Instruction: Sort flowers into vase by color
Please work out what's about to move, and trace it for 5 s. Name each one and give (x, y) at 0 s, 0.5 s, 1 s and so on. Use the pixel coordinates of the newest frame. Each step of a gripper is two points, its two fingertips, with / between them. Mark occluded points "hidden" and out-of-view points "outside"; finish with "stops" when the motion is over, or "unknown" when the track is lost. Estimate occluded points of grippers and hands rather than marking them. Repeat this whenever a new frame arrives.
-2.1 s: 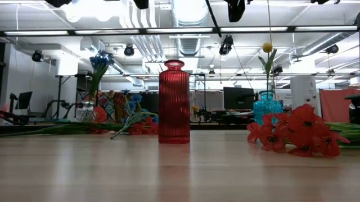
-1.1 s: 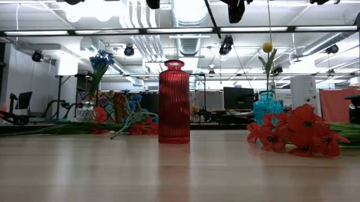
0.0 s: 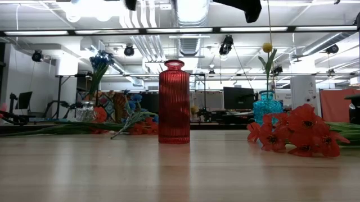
blue flower bunch: (175, 7) (129, 16) (118, 27) (107, 38) (97, 49) (96, 54) (96, 58) (96, 62) (96, 74) (99, 74) (102, 73)
robot's left gripper: outside (128, 20)/(128, 20) (103, 47)/(104, 47) (91, 48)/(92, 48) (93, 56)/(94, 56) (95, 60)/(96, 60) (95, 61)/(96, 61) (92, 62)/(97, 63) (89, 65)/(99, 66) (85, 56)/(97, 57) (81, 44)/(93, 45)
robot's right gripper: outside outside/(214, 2) outside/(212, 9) (208, 5)/(210, 16) stops

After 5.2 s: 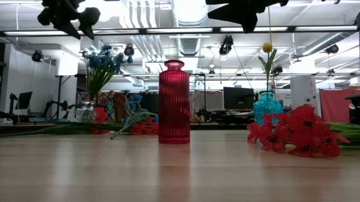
red flower bunch: (307, 132) (307, 132) (307, 132) (307, 132) (306, 132) (303, 131) (297, 103) (298, 32) (242, 12) (191, 13) (175, 20)
robot's left gripper: (81, 37)/(93, 38) (88, 19)/(97, 15) outside outside outside outside stops
robot's right gripper: (208, 5)/(210, 16) (211, 10)/(212, 23) (261, 55)/(261, 65) outside/(351, 95) outside/(350, 130) outside/(351, 137) (353, 119)/(351, 119) (282, 25)/(281, 27) outside outside outside

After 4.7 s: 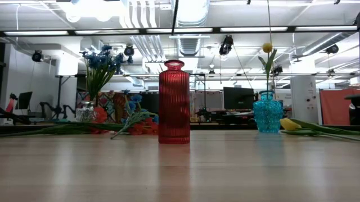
red flower bunch: (175, 16) (174, 24) (178, 29) (178, 33) (175, 37) (172, 41) (170, 43) stops
robot's right gripper: outside outside outside outside outside outside outside/(185, 9) (223, 15)/(224, 32) (309, 86)/(317, 88) (331, 98)/(339, 96) (350, 128)/(357, 124)

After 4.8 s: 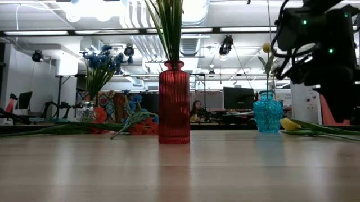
yellow tulip: (316, 128) (315, 128) (313, 124) (300, 97) (266, 47) (244, 21) (261, 27) (262, 35) (261, 41) (261, 45) (261, 62)
robot's right gripper: (342, 118)/(350, 115) (356, 137)/outside (354, 134)/(354, 134) (340, 100)/(340, 100) (265, 50)/(265, 51) (234, 16)/(234, 17) (259, 24)/(259, 24) (262, 33)/(262, 33) (260, 41)/(260, 41) (261, 46)/(261, 46) (259, 46)/(263, 46)

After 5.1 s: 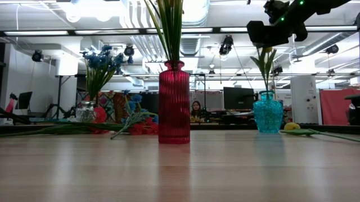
yellow tulip: (261, 66) (257, 66) (251, 66) stops
robot's left gripper: outside outside outside (93, 28)/(98, 18) (82, 66)/(86, 59) (100, 104)/(105, 99) (109, 110)/(118, 106) (106, 114)/(105, 118) (108, 115)/(108, 121) (107, 117)/(106, 124) (108, 125)/(107, 131)
robot's right gripper: (259, 46)/(264, 46) (260, 44)/(269, 44) (257, 29)/(266, 30) (255, 13)/(263, 16) (250, 5)/(258, 8) outside outside outside outside stops

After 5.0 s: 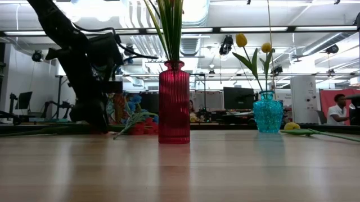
red flower bunch: (121, 128) (123, 128) (125, 120) (125, 105) (117, 79) (111, 28) hidden hidden hidden (139, 7) (147, 6)
blue flower bunch: (134, 117) (134, 116) (133, 111) (129, 107) (120, 107) (116, 109) (109, 117) (103, 123) stops
robot's left gripper: (108, 125)/(107, 131) (108, 127)/(108, 129) (110, 118)/(110, 118) (106, 101)/(106, 101) (95, 68)/(95, 68) (89, 18)/(89, 18) outside outside outside outside outside

